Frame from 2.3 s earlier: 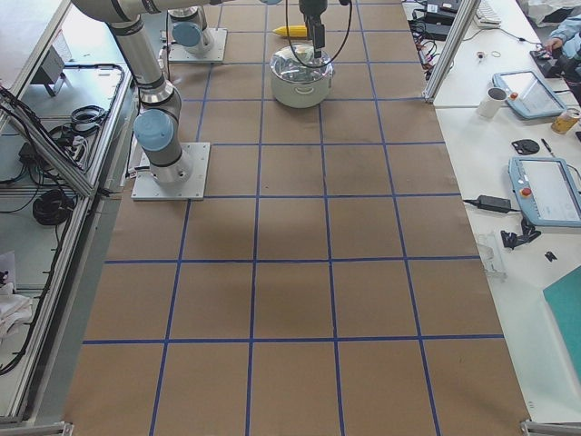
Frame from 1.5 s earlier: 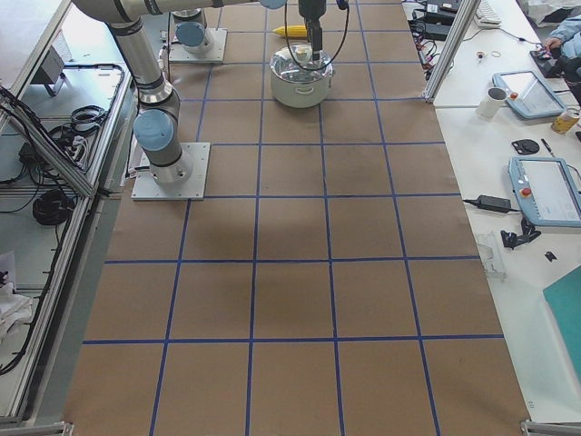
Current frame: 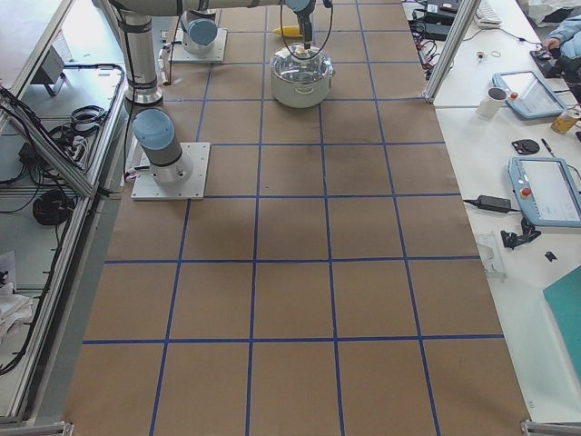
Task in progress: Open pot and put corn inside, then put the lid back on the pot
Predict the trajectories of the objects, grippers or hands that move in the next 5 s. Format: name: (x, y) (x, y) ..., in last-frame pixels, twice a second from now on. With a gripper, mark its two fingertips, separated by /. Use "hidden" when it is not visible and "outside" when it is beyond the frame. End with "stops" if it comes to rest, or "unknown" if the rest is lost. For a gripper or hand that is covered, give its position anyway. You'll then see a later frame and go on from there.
glass pot lid: (301, 64) (301, 64) (301, 64) (305, 65) (315, 71) (326, 76) (327, 81) (328, 86) (329, 91) stops
yellow corn cob: (291, 31) (291, 32) (290, 32) (290, 33) hidden hidden hidden hidden (293, 51) (295, 58) (297, 66)
robot's left gripper: (303, 13)/(305, 20) (302, 24)/(303, 31) (295, 33)/(297, 40) (295, 36)/(296, 40) (292, 23)/(294, 27) outside/(300, 3) (300, 15)/(301, 19) (298, 36)/(299, 40) (304, 52)/(305, 55) (303, 64)/(304, 68) (303, 63)/(305, 69)
robot's right gripper: (304, 35)/(308, 49) (303, 41)/(306, 55) (304, 48)/(305, 60) (304, 51)/(305, 58) (312, 41)/(314, 50) (328, 57)/(331, 66) (332, 73)/(336, 83) stops

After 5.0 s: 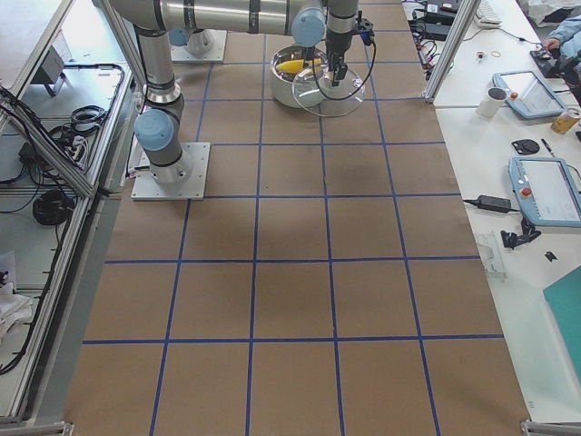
glass pot lid: (329, 91) (326, 85) (323, 79) (315, 69) (307, 60) (304, 58) stops
robot's left gripper: (303, 64)/(305, 70) (308, 46)/(311, 57) (323, 8)/(325, 20) outside outside outside outside stops
robot's right gripper: (332, 75)/(335, 85) (331, 73)/(335, 83) (326, 61)/(328, 70) (315, 47)/(317, 55) (308, 43)/(309, 50) (305, 47)/(306, 54) stops

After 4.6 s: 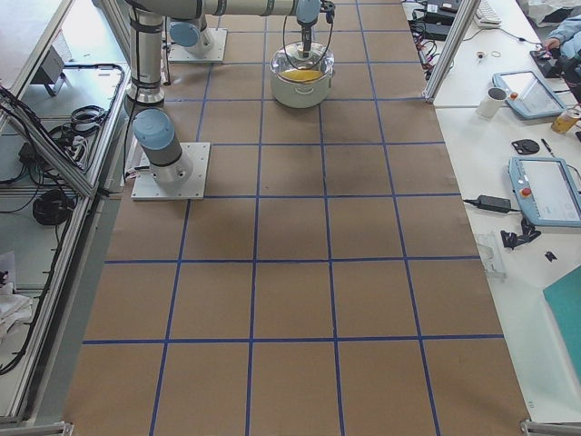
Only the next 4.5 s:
robot's right gripper: (305, 49)/(306, 57) (303, 50)/(303, 57) (301, 51)/(302, 58) (302, 51)/(303, 59) (306, 44)/(308, 58) (322, 47)/(329, 63) stops

